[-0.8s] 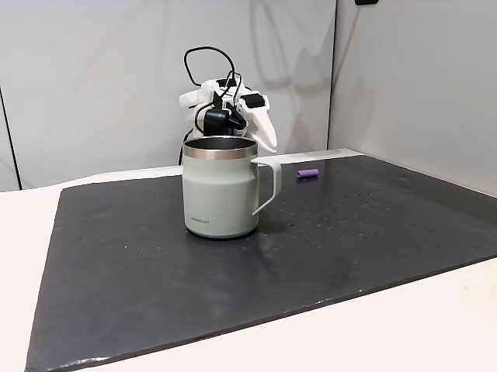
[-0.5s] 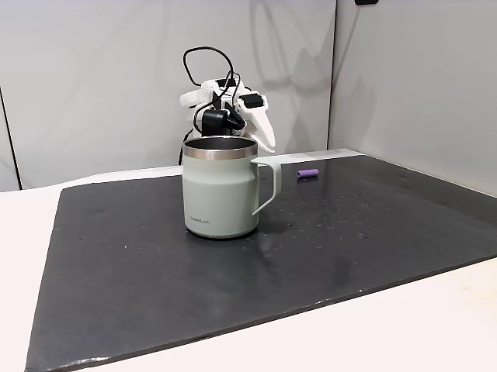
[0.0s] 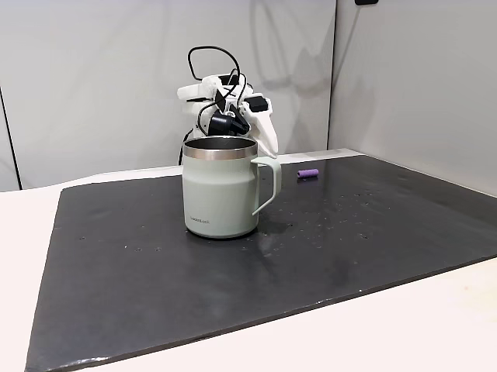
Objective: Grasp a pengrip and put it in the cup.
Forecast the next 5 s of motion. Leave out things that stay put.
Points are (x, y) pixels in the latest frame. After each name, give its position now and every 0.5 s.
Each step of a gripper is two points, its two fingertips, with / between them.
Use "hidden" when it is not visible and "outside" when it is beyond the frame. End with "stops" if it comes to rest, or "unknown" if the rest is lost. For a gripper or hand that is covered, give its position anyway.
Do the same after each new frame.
purple pen grip: (308, 174) (308, 174) (308, 174) (308, 174) (308, 174) (308, 174) (308, 174) (308, 174) (311, 158) (314, 142) (311, 125)
white robot gripper: (276, 153)/(275, 158) (288, 128)/(284, 133) (302, 130)/(291, 131) (312, 137)/(297, 134) (316, 152)/(299, 144) (316, 167)/(298, 156) (315, 175)/(299, 164) (315, 181)/(303, 172) (317, 163)/(307, 157) (319, 145)/(311, 141) (316, 127)/(308, 124)

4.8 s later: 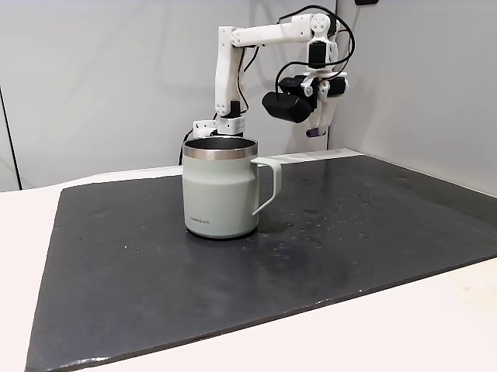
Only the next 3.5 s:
purple pen grip: (316, 133) (303, 114) (290, 94) (247, 89) (232, 92) (221, 78) hidden hidden
white robot gripper: (321, 135)/(314, 132) (308, 115)/(301, 113) (295, 96)/(288, 94) (251, 90)/(245, 91) (236, 94)/(232, 95) (225, 80)/(222, 84) (220, 56)/(221, 84) (219, 42)/(221, 86)

